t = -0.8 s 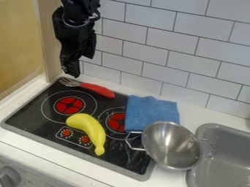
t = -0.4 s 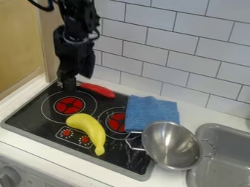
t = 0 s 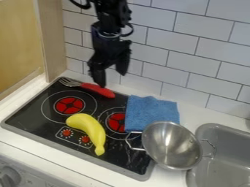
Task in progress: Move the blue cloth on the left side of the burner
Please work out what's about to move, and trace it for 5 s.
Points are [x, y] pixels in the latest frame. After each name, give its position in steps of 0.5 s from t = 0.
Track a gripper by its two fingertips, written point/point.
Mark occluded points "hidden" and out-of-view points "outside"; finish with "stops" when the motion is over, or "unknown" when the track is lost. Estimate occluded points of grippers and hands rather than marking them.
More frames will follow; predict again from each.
blue cloth: [152, 114] [152, 114] [152, 114] [152, 114] [152, 114] [150, 115] [146, 116] [139, 117] [119, 116] [102, 115] [86, 112]
yellow toy banana: [91, 129] [91, 129] [91, 129] [91, 129] [91, 129] [91, 129] [91, 129] [91, 129] [80, 129] [65, 129] [48, 128]
black robot gripper: [102, 87]/[123, 75] [128, 90]/[152, 80] [144, 95]/[170, 88] [145, 105]/[171, 101] [142, 114]/[169, 110] [140, 114]/[167, 112] [134, 116]/[161, 113] [126, 118]/[153, 114] [105, 116]/[132, 110] [88, 115]/[113, 106] [72, 113]/[97, 103]

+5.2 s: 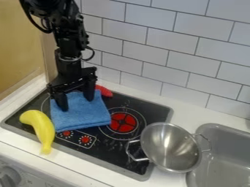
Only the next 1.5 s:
blue cloth: [79, 110] [68, 108] [64, 107] [64, 107]
yellow toy banana: [41, 127] [36, 126] stops
black robot gripper: [65, 111]/[90, 101] [53, 106]/[78, 96] [47, 102]/[72, 92] [47, 99]/[71, 88]

